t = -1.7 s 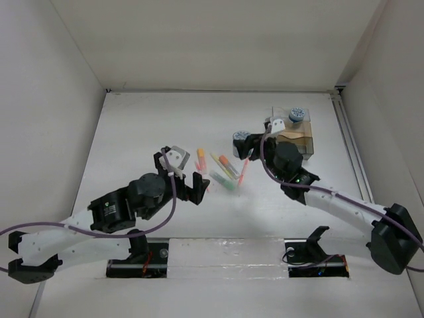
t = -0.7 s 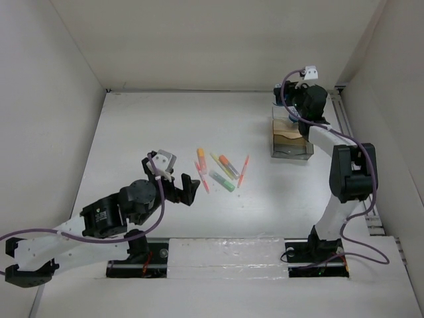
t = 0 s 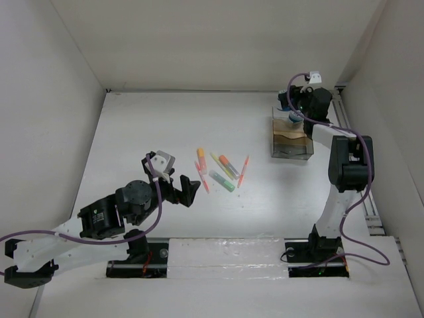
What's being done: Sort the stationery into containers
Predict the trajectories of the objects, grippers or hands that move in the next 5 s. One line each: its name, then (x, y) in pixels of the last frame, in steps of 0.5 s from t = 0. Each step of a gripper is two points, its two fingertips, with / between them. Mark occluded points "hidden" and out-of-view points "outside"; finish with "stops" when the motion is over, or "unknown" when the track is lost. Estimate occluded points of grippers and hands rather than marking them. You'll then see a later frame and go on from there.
blue jar with patterned lid: (284, 100) (283, 104) (282, 108) (282, 111) (281, 113) (281, 114) (281, 114) hidden (281, 114) stops
robot's left gripper: (176, 169)/(200, 182) (177, 170)/(201, 183) (176, 169)/(200, 183) (176, 170)/(200, 183) (176, 170)/(200, 183) (175, 170)/(199, 183) (172, 168)/(197, 180) (180, 171)/(207, 175) (199, 160)/(224, 158) (157, 158)/(182, 149) (153, 161)/(178, 153)
robot's right gripper: (279, 94)/(292, 93) (278, 99)/(290, 97) (277, 102)/(289, 100) (276, 104)/(288, 102) (277, 104)/(288, 102) (274, 108)/(290, 105) (277, 86)/(297, 85) (256, 101)/(280, 108) (245, 150)/(266, 157) (241, 166)/(256, 170) (243, 166)/(250, 168)

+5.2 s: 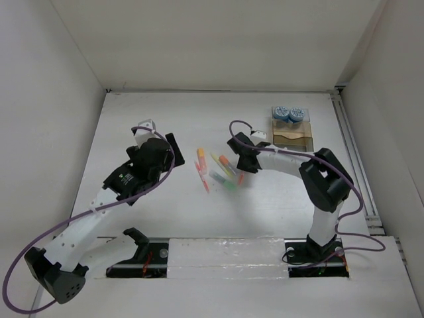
thin orange pen: (244, 171) (247, 168) (264, 129) (289, 121) (291, 124) (292, 127) (290, 129) (289, 132) stops
robot's left gripper: (153, 160)/(178, 152) (154, 161)/(179, 154) (154, 161)/(180, 154) (157, 160)/(182, 154) (160, 160)/(185, 155) (159, 160)/(185, 155) (159, 160)/(184, 155) (159, 159)/(185, 155) (160, 160)/(185, 155) (150, 161)/(175, 153) (129, 159)/(149, 144)
robot's right gripper: (244, 166)/(250, 168) (249, 165)/(250, 165) (269, 120)/(270, 120) (302, 113)/(302, 114) (305, 122)/(305, 122) (302, 127)/(302, 127) (299, 130)/(299, 131) (296, 130)/(296, 130) (292, 121)/(295, 135) (261, 108)/(268, 119) (223, 137)/(234, 138)

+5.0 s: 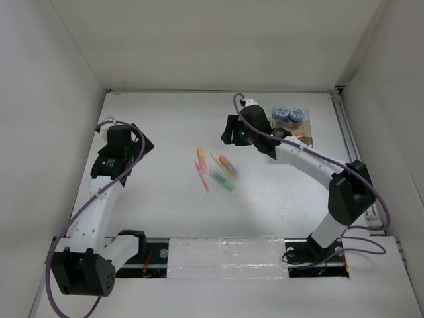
thin yellow pen: (222, 166) (222, 166) (222, 166) (222, 166) (221, 167) (219, 162) (251, 128) (284, 117) (295, 119) (292, 124) (289, 130)
robot's left gripper: (129, 159)/(149, 144) (125, 157)/(145, 142) (127, 156)/(148, 142) (129, 156)/(150, 142) (130, 156)/(151, 143) (130, 156)/(151, 143) (130, 156)/(151, 142) (130, 156)/(151, 142) (133, 154)/(154, 141) (138, 154)/(158, 143) (137, 154)/(158, 143)
robot's right gripper: (222, 137)/(234, 138) (204, 148)/(212, 145) (210, 151)/(217, 148) (211, 156)/(216, 153) (213, 156)/(214, 156) (212, 155)/(213, 154) (241, 102)/(242, 102) (310, 115)/(310, 117) (316, 117)/(316, 118) (309, 124)/(309, 125) (308, 127)/(308, 128)

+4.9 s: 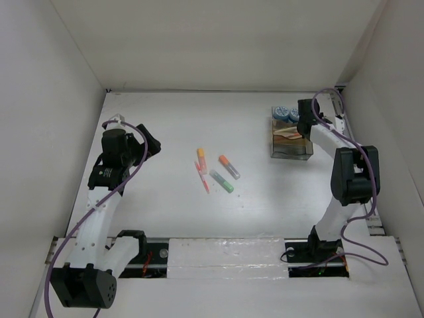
thin pink pen: (202, 177) (202, 177) (202, 177) (202, 177) (202, 177) (202, 177) (202, 177) (202, 178) (201, 176) (275, 127) (288, 120)
robot's left gripper: (137, 154)/(158, 143) (138, 154)/(159, 143) (133, 155)/(154, 143) (113, 164)/(132, 145) (116, 162)/(136, 144) (120, 159)/(140, 142) (121, 158)/(141, 142) (121, 158)/(142, 142) (121, 158)/(141, 142) (121, 157)/(141, 142) (125, 157)/(145, 142)
robot's right gripper: (308, 126)/(308, 127) (305, 123)/(306, 129) (282, 103)/(289, 116) (192, 160)/(203, 159) (187, 173)/(197, 170) (190, 166)/(200, 162) (192, 164)/(202, 161) (196, 166)/(200, 165) (195, 168)/(195, 168) (293, 107)/(293, 107) (305, 120)/(305, 120)

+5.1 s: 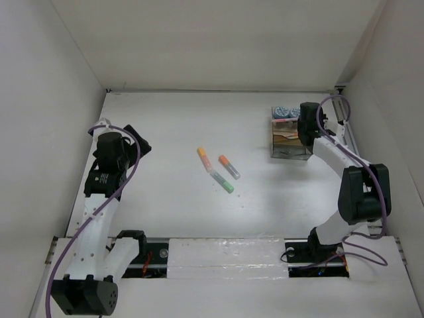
thin pink pen: (288, 120) (289, 125) (289, 130) (289, 134) stops
grey highlighter with orange cap: (229, 167) (229, 167) (229, 167) (229, 167) (229, 167) (229, 167) (230, 167) (230, 167) (231, 161) (265, 149) (292, 142)
robot's right gripper: (306, 119)/(306, 119) (308, 124)/(308, 124) (306, 131)/(306, 131) (306, 127)/(306, 134) (284, 105)/(290, 115) (216, 154)/(235, 153) (214, 161)/(232, 157) (223, 162)/(234, 159) (223, 161)/(228, 160) (279, 119)/(283, 123) (305, 136)/(306, 141)

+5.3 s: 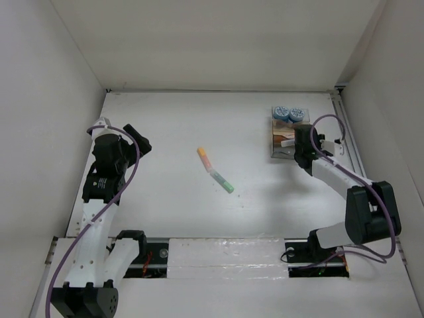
grey highlighter with orange cap: (294, 142) (293, 141) hidden hidden hidden (290, 150) hidden (290, 150) stops
peach highlighter with amber cap: (205, 160) (205, 160) (205, 160) (205, 160) (204, 160) (206, 159) (224, 152) (269, 132) (299, 141) (298, 140) (295, 142)
green highlighter: (221, 182) (221, 182) (221, 182) (221, 182) (221, 182) (223, 183) (230, 189) stops
robot's left gripper: (125, 154)/(146, 140) (126, 154)/(146, 140) (126, 154)/(146, 140) (121, 157)/(142, 141) (117, 159)/(136, 142) (119, 159)/(139, 142) (121, 158)/(141, 142) (122, 157)/(142, 141) (123, 157)/(143, 141) (125, 155)/(146, 140) (126, 154)/(146, 140)
robot's right gripper: (304, 137)/(304, 143) (302, 134)/(303, 140) (298, 127)/(301, 144) (219, 132)/(235, 134) (195, 159)/(209, 155) (200, 154)/(205, 152) (221, 139)/(225, 140) (276, 127)/(279, 130) (311, 136)/(311, 141) (309, 136)/(309, 141) (304, 133)/(305, 148)

